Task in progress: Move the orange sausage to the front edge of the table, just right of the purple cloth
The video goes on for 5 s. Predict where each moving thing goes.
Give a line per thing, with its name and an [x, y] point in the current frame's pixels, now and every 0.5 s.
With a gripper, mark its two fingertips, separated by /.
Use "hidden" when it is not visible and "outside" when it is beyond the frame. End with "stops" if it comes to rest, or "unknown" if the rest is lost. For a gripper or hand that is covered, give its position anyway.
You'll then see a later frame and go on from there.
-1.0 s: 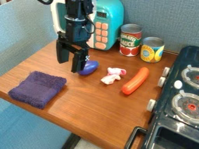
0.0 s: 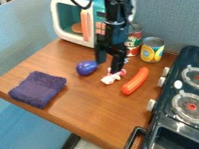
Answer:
orange sausage: [136, 81] [136, 81] [136, 81] [136, 81] [139, 83] [124, 78] [111, 81] [100, 95] [93, 98] [90, 101] [89, 107]
black robot gripper: [100, 63]/[115, 73] [118, 67]/[134, 77] [126, 72]/[142, 82] [130, 80]/[143, 88] [133, 85]/[144, 91] [116, 81]/[130, 85] [103, 86]/[118, 86] [93, 102]/[108, 99] [89, 108]/[103, 100] [88, 111]/[99, 101] [88, 117]/[98, 106]

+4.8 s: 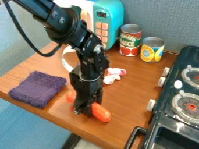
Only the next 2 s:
black robot gripper: [88, 116]/[98, 105] [89, 118]/[98, 106] [84, 121]/[98, 106] [81, 113]/[96, 98] [80, 89]/[99, 80]

